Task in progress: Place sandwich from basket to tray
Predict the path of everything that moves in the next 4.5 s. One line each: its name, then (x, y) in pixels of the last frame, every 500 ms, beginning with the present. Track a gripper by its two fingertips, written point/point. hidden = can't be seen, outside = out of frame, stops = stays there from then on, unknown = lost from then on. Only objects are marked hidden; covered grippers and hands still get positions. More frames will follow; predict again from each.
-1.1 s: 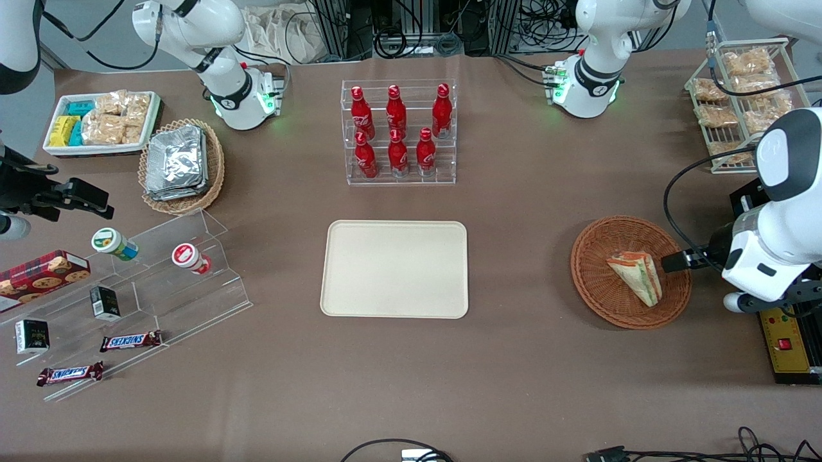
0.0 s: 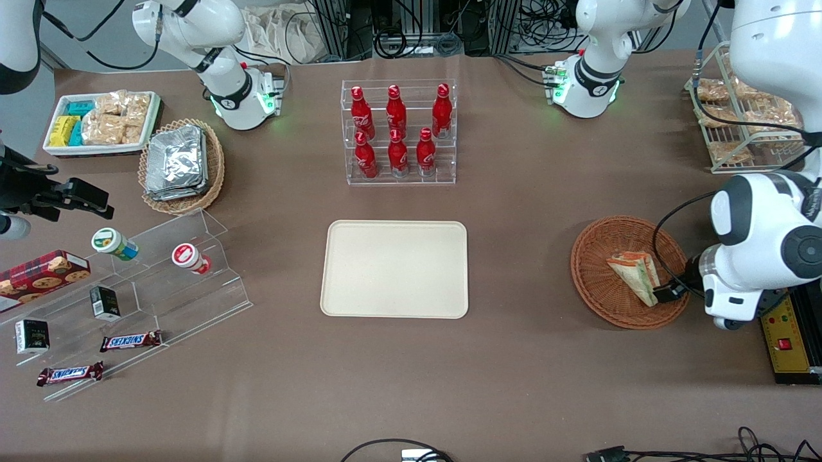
wrapped triangular sandwich: (637, 276) (637, 276) (637, 276) (651, 280) (654, 282) (531, 267) (449, 274) (434, 273) (439, 269) (439, 269)
gripper: (659, 291)/(689, 268) (639, 286)/(667, 264) (630, 277)/(655, 258) (647, 274)/(657, 267) (657, 271)/(665, 269) (527, 247)/(535, 247) (440, 263)/(446, 263) (433, 264)/(439, 264) (438, 259)/(446, 259) (442, 258)/(476, 258)

